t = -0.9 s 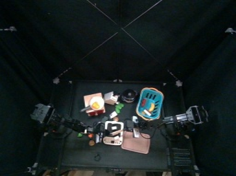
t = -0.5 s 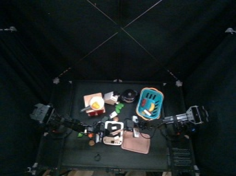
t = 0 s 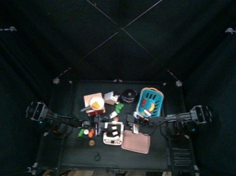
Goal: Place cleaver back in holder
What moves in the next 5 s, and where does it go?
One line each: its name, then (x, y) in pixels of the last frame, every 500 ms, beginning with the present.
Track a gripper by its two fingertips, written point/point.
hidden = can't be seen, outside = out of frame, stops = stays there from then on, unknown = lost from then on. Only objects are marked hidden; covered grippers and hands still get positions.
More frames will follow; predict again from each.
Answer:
toy cleaver: (119, 123) (119, 110) (120, 104) (120, 100) (120, 99) (119, 99) (119, 99) stops
robot's left gripper: (111, 121)/(110, 130) (100, 105)/(101, 112) (95, 97)/(98, 104) stops
robot's right gripper: (125, 125)/(125, 122) (126, 113)/(127, 110) (127, 104)/(128, 102) (127, 102)/(128, 99) (127, 101)/(128, 98) (126, 100)/(127, 98) (125, 101)/(126, 98) (126, 100)/(127, 98) (125, 100)/(126, 97) stops

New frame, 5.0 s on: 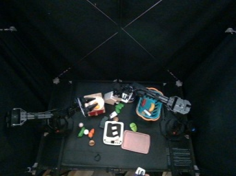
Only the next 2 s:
robot's left gripper: (94, 98)/(97, 105) (94, 98)/(97, 105) (97, 94)/(101, 100) (97, 94)/(101, 99) (97, 97)/(100, 103)
robot's right gripper: (123, 101)/(125, 97) (123, 101)/(125, 97) (122, 100)/(123, 96) (118, 99)/(120, 95) (117, 101)/(119, 95)

